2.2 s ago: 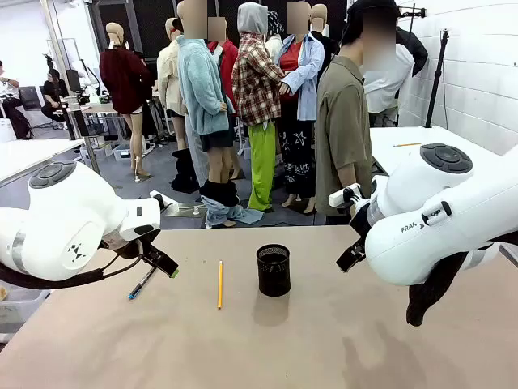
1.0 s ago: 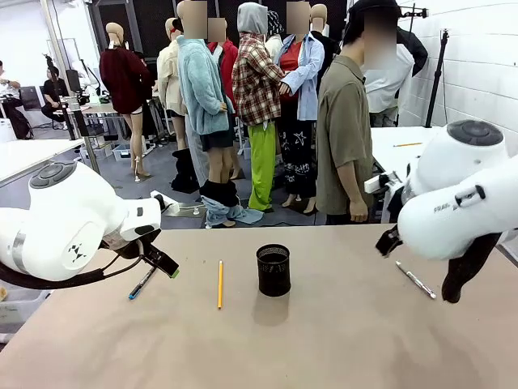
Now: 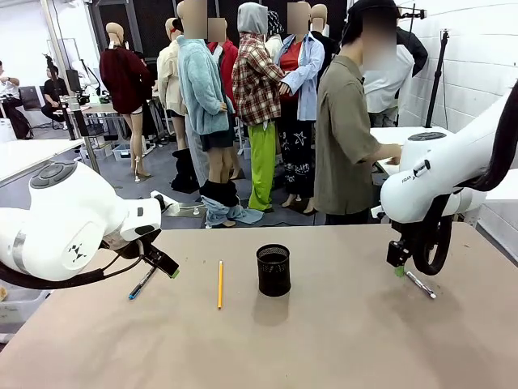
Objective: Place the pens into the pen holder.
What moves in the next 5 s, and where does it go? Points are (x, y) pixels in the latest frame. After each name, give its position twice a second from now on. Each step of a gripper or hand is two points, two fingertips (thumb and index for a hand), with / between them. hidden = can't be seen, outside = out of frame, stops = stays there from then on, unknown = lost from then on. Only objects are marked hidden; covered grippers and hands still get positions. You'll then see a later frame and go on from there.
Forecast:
white pen: (415, 280) (415, 280) (417, 280) (413, 275) (384, 253) (340, 222) (287, 197) (266, 212) (266, 230) (268, 246) (269, 261)
black marker with pink ends: hidden hidden hidden (393, 135) hidden hidden hidden (418, 150) hidden hidden hidden
hand on the left: (404, 154)/(399, 163) (414, 156)/(413, 163) outside (395, 134)/(394, 140) outside outside outside (421, 148)/(419, 155) outside outside (410, 138)/(413, 144)
robot's right gripper: (424, 262)/(399, 276) (423, 271)/(401, 283) (418, 277)/(408, 282) (414, 279)/(411, 280) (390, 252)/(388, 254) (337, 224)/(337, 226) (285, 201)/(286, 203) (260, 216)/(260, 217) (264, 231)/(264, 233) (262, 246)/(262, 248) (270, 237)/(269, 246)

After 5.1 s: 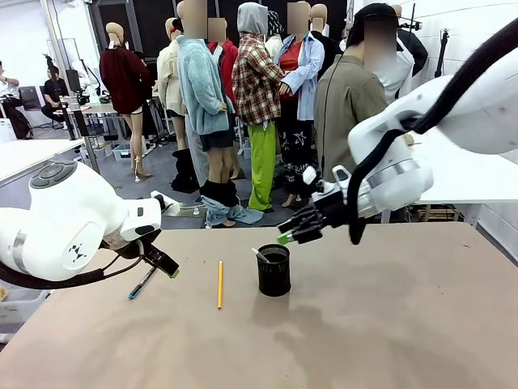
black marker with blue ends: (143, 282) (143, 282) (143, 282) (143, 282) (143, 282) (143, 282) (143, 282) (143, 282) (146, 284) (155, 275) (183, 249)
sharpened orange pencil: (408, 144) hidden (395, 137) (392, 139) (375, 147) (348, 161) (329, 174) (319, 185) (308, 193) (291, 196) (283, 196)
black marker with pink ends: hidden hidden (393, 135) (392, 139) (375, 148) (347, 163) (329, 176) (318, 187) (309, 195) (293, 198) (287, 199)
hand on the left: (410, 138)/(413, 144) outside (396, 133)/(398, 139) (393, 138)/(396, 142) (379, 145)/(382, 149) (351, 159)/(354, 164) (331, 172)/(332, 179) (319, 184)/(319, 190) (311, 192)/(310, 199) (295, 195)/(293, 202) (290, 196)/(288, 202)
hand on the right: outside outside (391, 133)/(397, 136) (389, 135)/(394, 140) (373, 142)/(377, 149) (347, 156)/(349, 164) (332, 170)/(332, 180) (324, 183)/(324, 193) (316, 192)/(316, 202) (299, 196)/(299, 206) (295, 198)/(295, 207)
robot's left gripper: (175, 274)/(150, 258) (175, 274)/(151, 258) (175, 274)/(151, 258) (175, 274)/(151, 258) (166, 267)/(141, 258) (159, 275)/(134, 270) (156, 285)/(130, 280) (151, 286)/(135, 283) (145, 287)/(141, 285) (153, 279)/(150, 277) (181, 253)/(180, 251)
robot's right gripper: (278, 232)/(278, 242) (362, 211)/(353, 222) (435, 241)/(419, 250) (450, 241)/(431, 247) stops

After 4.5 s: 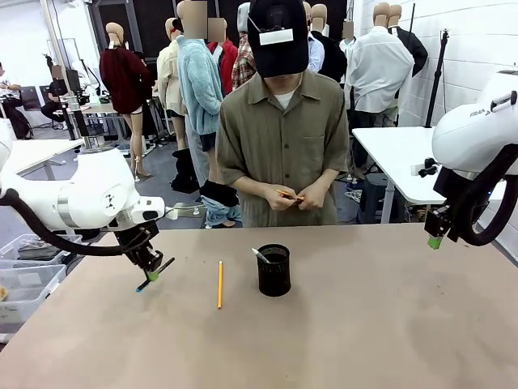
black marker with blue ends: (155, 275) (183, 249) (211, 237) (197, 228) (164, 224) (90, 242) (122, 226) (188, 212) (240, 213) (282, 219) (281, 234)
sharpened orange pencil: (291, 196) (283, 196) (292, 195) (281, 206) (273, 223) (274, 255) (277, 264) stops
black marker with pink ends: (293, 198) (287, 199) (294, 199) (281, 211) (270, 229) (271, 255) (274, 265) stops
hand on the left: (295, 195)/(293, 202) (290, 196)/(288, 202) (295, 194)/(295, 201) (285, 204)/(281, 212) (277, 217)/(270, 228) (273, 234)/(276, 243) (272, 218)/(273, 224) outside outside outside outside
hand on the right: (299, 196)/(299, 206) (295, 198)/(295, 207) (305, 199)/(303, 209) (333, 215)/(333, 224) (354, 227)/(356, 236) (350, 226)/(353, 235) (349, 226)/(351, 236) outside outside outside outside
robot's left gripper: (153, 279)/(150, 277) (181, 253)/(180, 251) (211, 242)/(210, 240) (233, 245)/(232, 242) (162, 234)/(162, 230) (67, 252)/(67, 250) (120, 226)/(120, 222) (226, 202)/(225, 199) (265, 211)/(265, 209) (282, 227)/(282, 225) (278, 245)/(279, 243)

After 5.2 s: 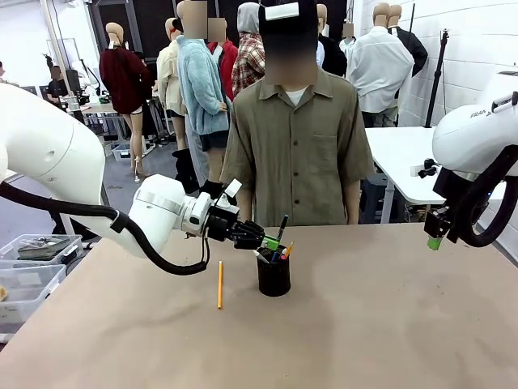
black marker with blue ends: (279, 238) (275, 263) stops
robot's left gripper: (277, 247)/(278, 245) (275, 246)/(276, 240) (255, 235)/(256, 224) (202, 226)/(196, 215) (159, 277)/(148, 266) (162, 256)/(147, 249) (207, 255)/(190, 254) (217, 278)/(199, 272) (230, 273)/(208, 270) (231, 273)/(209, 270) (230, 276)/(208, 274)

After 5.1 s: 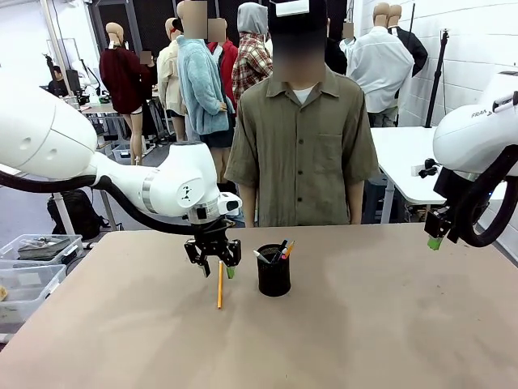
long yellow pencil: (220, 284) (220, 284) (220, 284) (216, 281) (216, 260) (223, 229) (241, 207) (256, 206) (276, 207) (283, 216) (280, 226)
robot's left gripper: (231, 276)/(209, 275) (234, 282)/(212, 280) (225, 284)/(215, 284) (220, 284)/(217, 283) (206, 262)/(203, 261) (231, 226)/(229, 226) (240, 209)/(239, 209) (257, 206)/(256, 205) (277, 207)/(276, 207) (284, 217)/(283, 216) (280, 228)/(279, 227)

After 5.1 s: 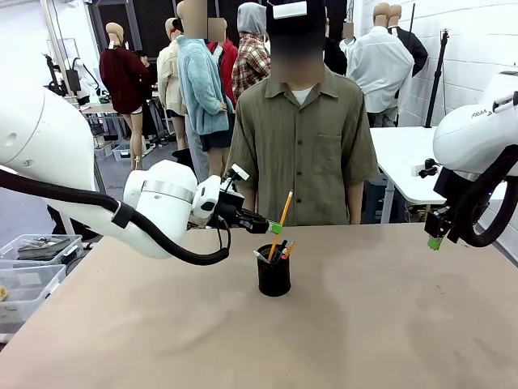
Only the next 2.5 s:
long yellow pencil: (279, 228) (278, 237) (277, 247) (274, 250) stops
robot's left gripper: (280, 229)/(279, 228) (278, 240)/(277, 239) (277, 250)/(276, 249) (269, 244)/(264, 240) (223, 236)/(216, 232) (164, 271)/(148, 265)

